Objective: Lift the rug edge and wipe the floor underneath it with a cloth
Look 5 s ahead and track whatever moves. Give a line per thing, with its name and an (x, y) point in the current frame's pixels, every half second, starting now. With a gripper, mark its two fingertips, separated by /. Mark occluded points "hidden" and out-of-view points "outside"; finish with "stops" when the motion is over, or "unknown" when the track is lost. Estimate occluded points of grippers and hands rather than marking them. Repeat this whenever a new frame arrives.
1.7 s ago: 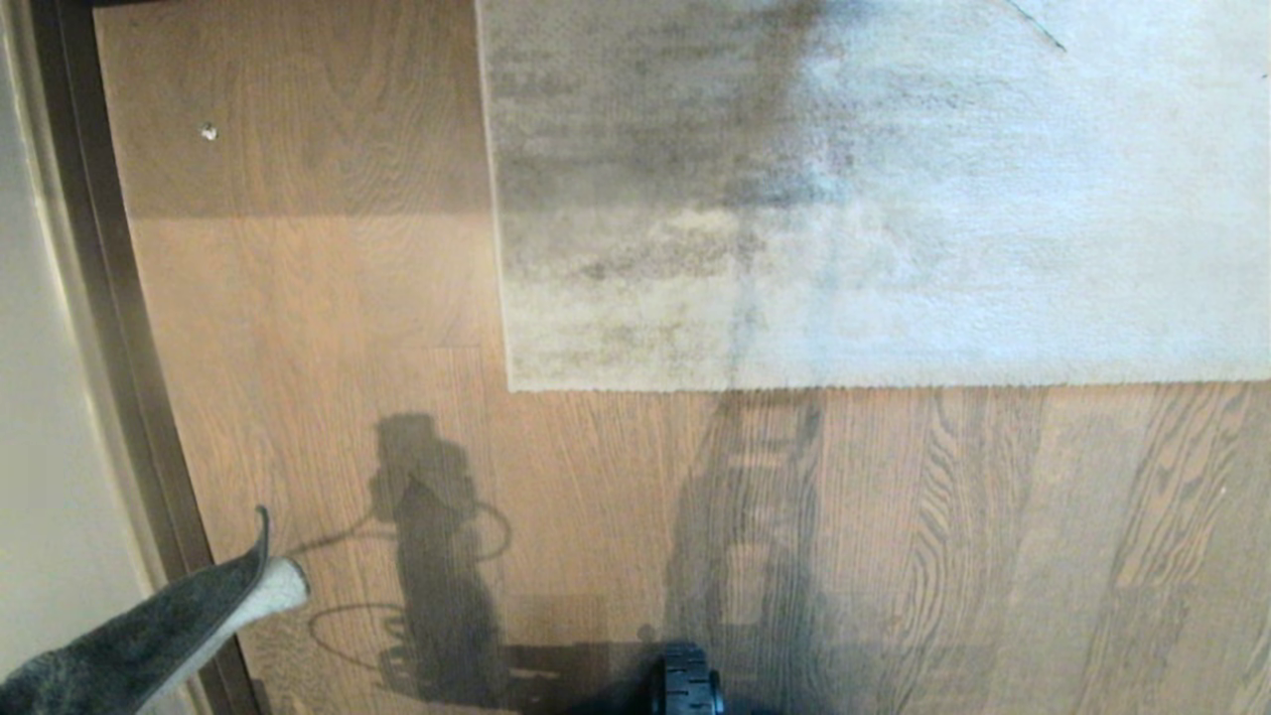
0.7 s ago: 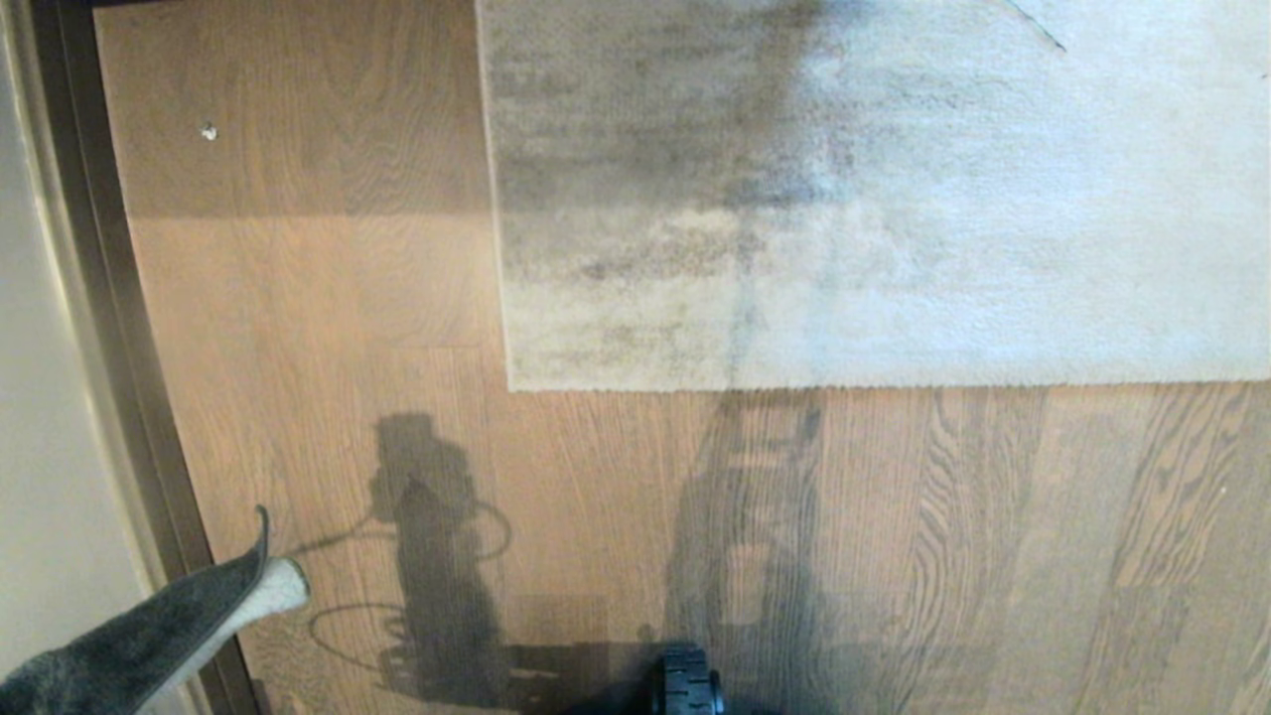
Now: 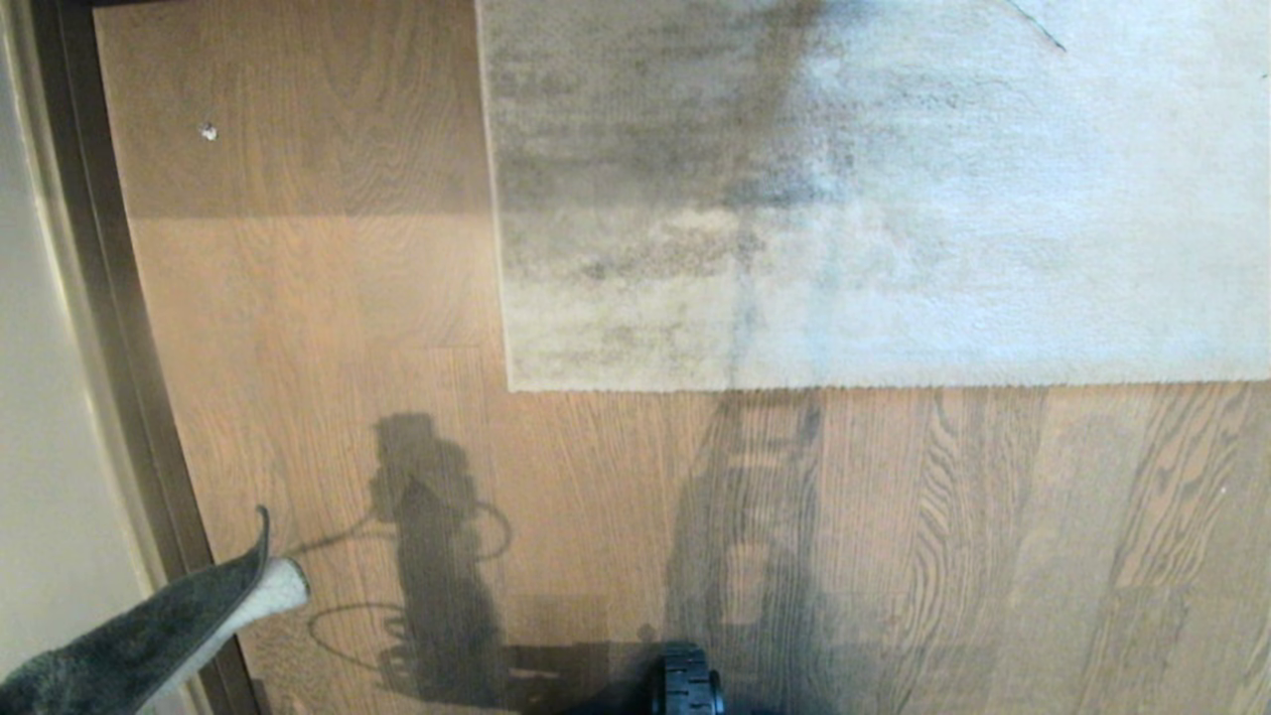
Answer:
dark grey cloth: (123, 655) (113, 641) (110, 625) (161, 607) (226, 572) (280, 504) (312, 464) (344, 425) (367, 395) stops
robot's left gripper: outside outside outside (103, 680)/(112, 679) (190, 600)/(197, 600) (248, 520)/(254, 519) (278, 460)/(284, 459) (270, 461)/(319, 457) (235, 494)/(327, 486) (193, 532)/(309, 525) (161, 560)/(291, 555)

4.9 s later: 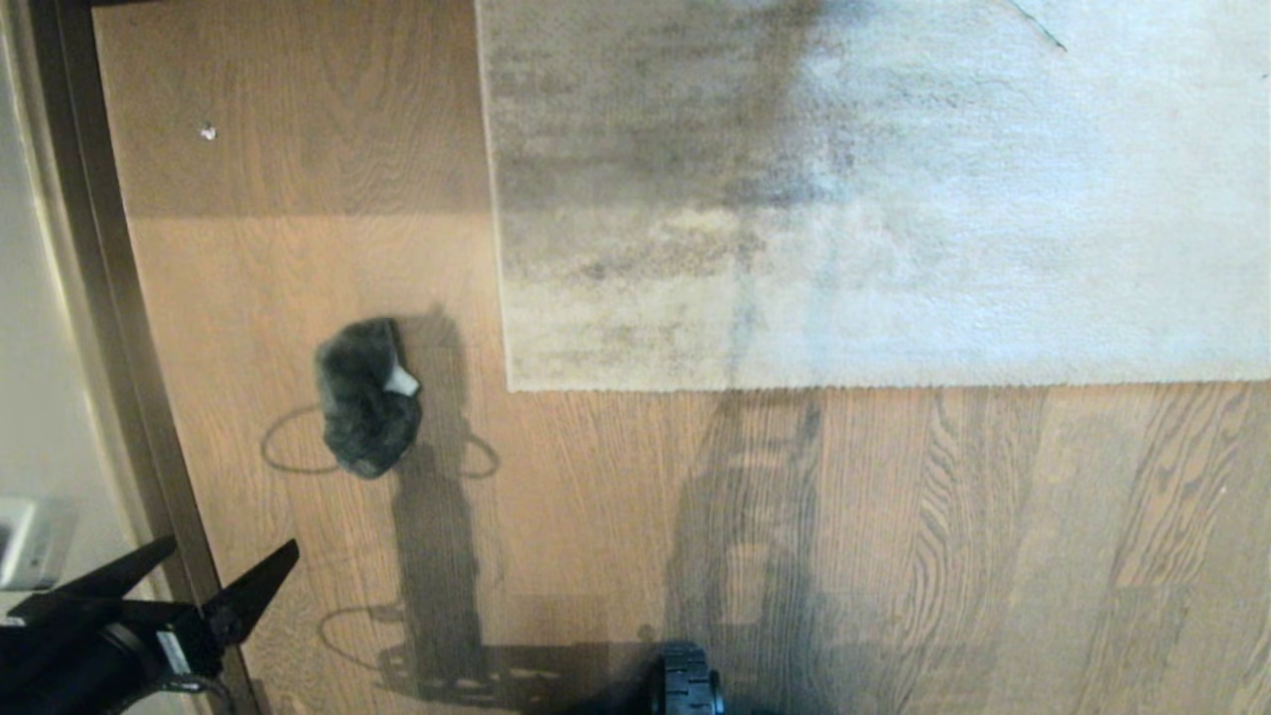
dark grey cloth: (367, 395) (367, 395) (367, 395) (367, 395) (367, 395) (367, 395) (367, 395) (367, 395) (367, 395) (384, 407) (404, 426)
robot's left gripper: (167, 554)/(295, 549) (145, 595)/(224, 592) (96, 697)/(100, 697) outside outside stops

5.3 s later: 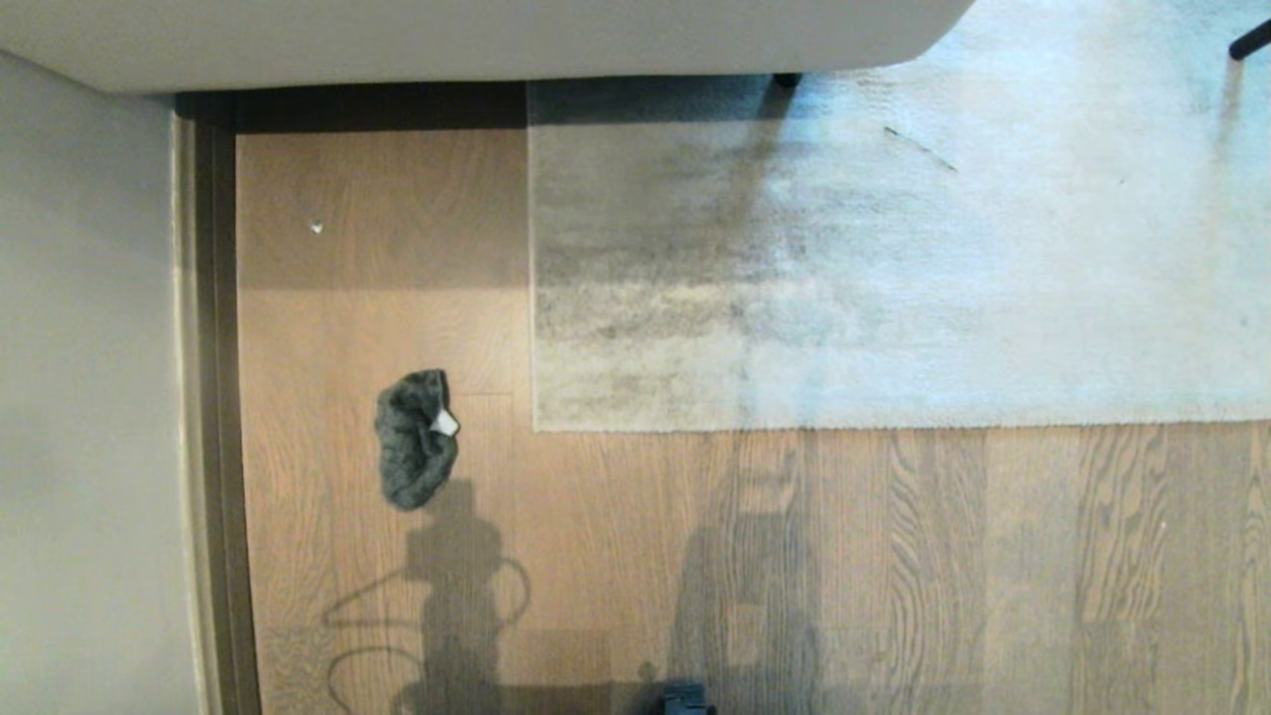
dark grey cloth: (415, 437) (432, 460) (444, 483) (454, 506) (462, 531) (469, 556) (472, 583) (476, 611) (478, 632) (479, 649) (480, 667)

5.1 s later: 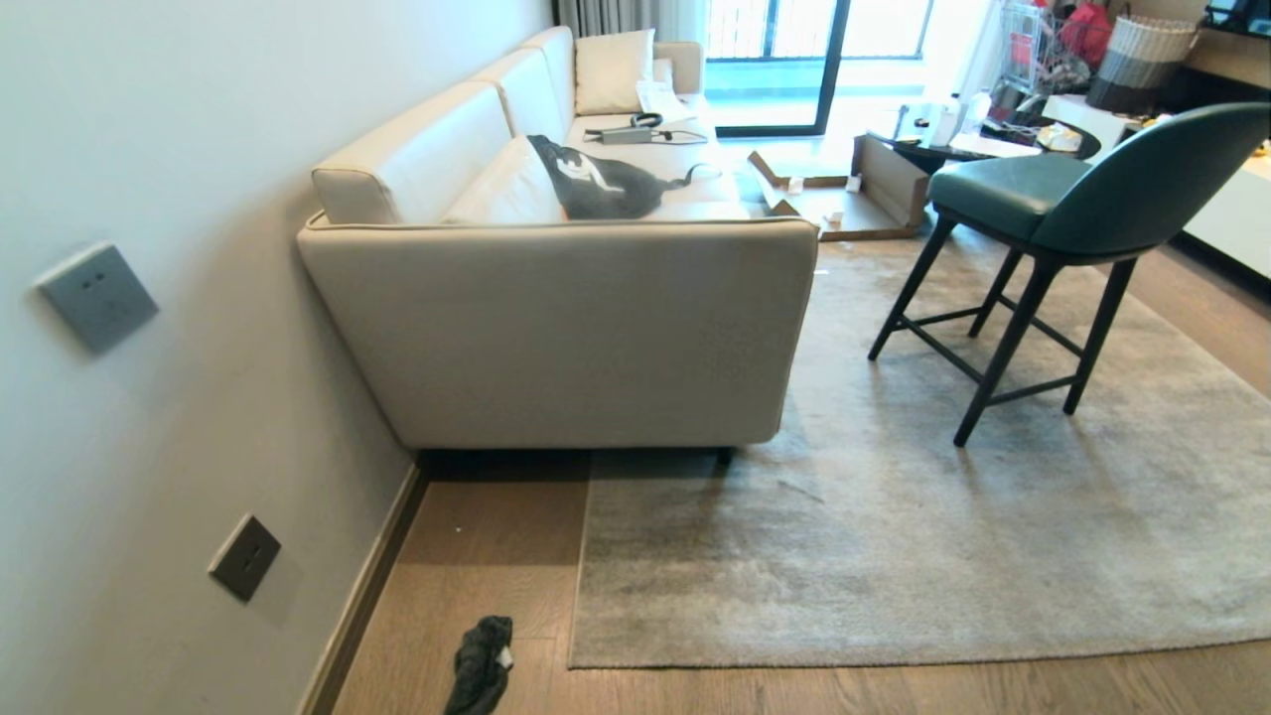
dark grey cloth: (481, 669) (481, 671) (481, 673) (481, 675) (481, 675) (481, 675) (486, 680) (495, 689) (503, 696) (511, 702) (515, 704)

